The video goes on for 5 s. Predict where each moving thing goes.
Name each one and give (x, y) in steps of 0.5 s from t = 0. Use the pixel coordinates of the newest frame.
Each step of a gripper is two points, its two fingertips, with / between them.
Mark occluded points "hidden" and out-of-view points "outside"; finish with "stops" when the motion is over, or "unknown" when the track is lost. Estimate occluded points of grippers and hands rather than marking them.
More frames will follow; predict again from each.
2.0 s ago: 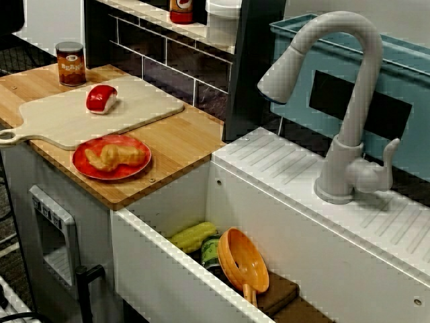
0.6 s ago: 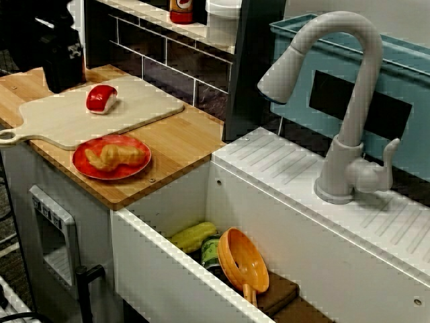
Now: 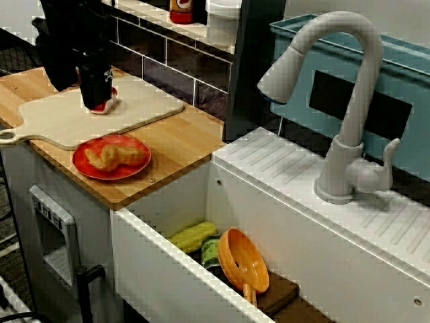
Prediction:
black robot gripper: (62, 90)/(94, 108) (67, 91)/(98, 108) (67, 91)/(98, 108) (70, 97)/(101, 114) (85, 125)/(116, 141) (82, 127)/(107, 144) (91, 126)/(110, 145) (98, 130)/(116, 150) (99, 139)/(116, 159) (97, 141)/(115, 160) (94, 143)/(113, 161)

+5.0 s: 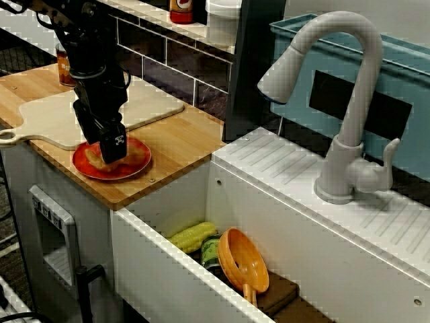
toy fried chicken wing: (115, 157) (115, 157) (115, 156) (114, 154) (115, 153) (115, 151) (112, 148) (109, 145) (105, 141) (122, 155) (122, 155)
black robot gripper: (94, 143)/(113, 161) (91, 144)/(111, 163) (90, 148)/(110, 167) (89, 152)/(110, 171) (90, 155)/(111, 174) (91, 157)/(110, 174) (90, 158)/(105, 169) (87, 157)/(101, 166) (83, 154)/(97, 163) (81, 144)/(94, 153) (79, 140)/(95, 150)

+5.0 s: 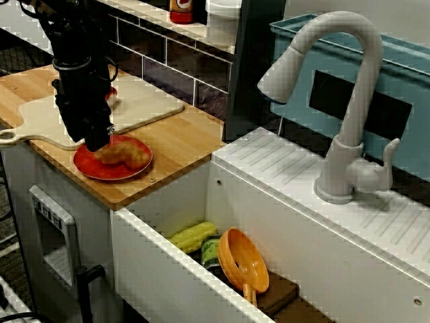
black robot gripper: (79, 140)/(95, 150) (81, 137)/(101, 155) (107, 133)/(109, 155) (122, 128)/(110, 151) (123, 126)/(113, 147) (123, 132)/(113, 154) (124, 139)/(114, 161) (125, 140)/(117, 163) (125, 139)/(118, 161) (126, 141)/(122, 162) (126, 142)/(123, 162)

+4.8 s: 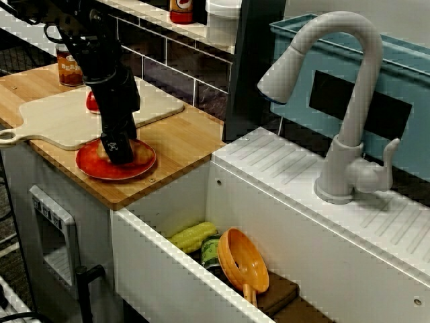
black robot gripper: (126, 142)/(123, 163) (125, 142)/(123, 160) (120, 138)/(118, 152) (108, 125)/(107, 138) (100, 117)/(108, 136) (87, 128)/(109, 144) (84, 131)/(113, 142) (87, 132)/(122, 139) (94, 135)/(131, 139) (100, 139)/(140, 140) (103, 150)/(145, 147)

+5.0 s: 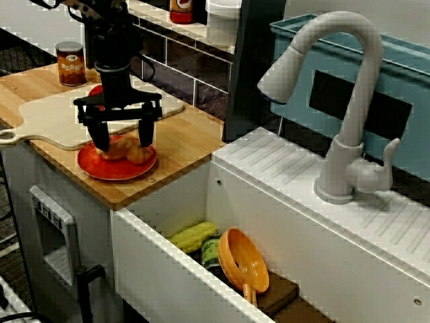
toy fried chicken wing: (123, 150) (119, 151) (118, 151) (118, 150) (118, 149) (117, 150) (110, 153) (110, 157) stops
black robot gripper: (103, 150)/(145, 147) (100, 157)/(142, 152) (103, 155)/(144, 151) (103, 156)/(144, 150) (105, 156)/(143, 151) (109, 155)/(140, 151) (103, 155)/(133, 151) (99, 141)/(128, 137) (96, 129)/(126, 125) (94, 131)/(129, 129) (93, 141)/(135, 141)

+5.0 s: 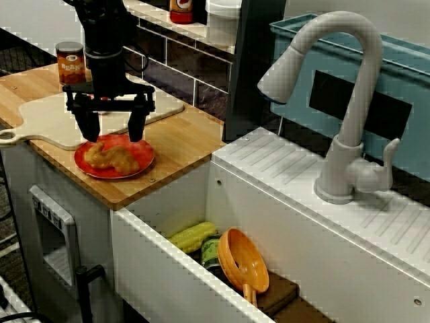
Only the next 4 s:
black robot gripper: (93, 141)/(135, 141) (99, 137)/(133, 146) (119, 133)/(138, 149) (133, 134)/(133, 158) (133, 136)/(123, 161) (132, 137)/(115, 161) (134, 135)/(114, 159) (136, 138)/(116, 162) (136, 146)/(116, 170)

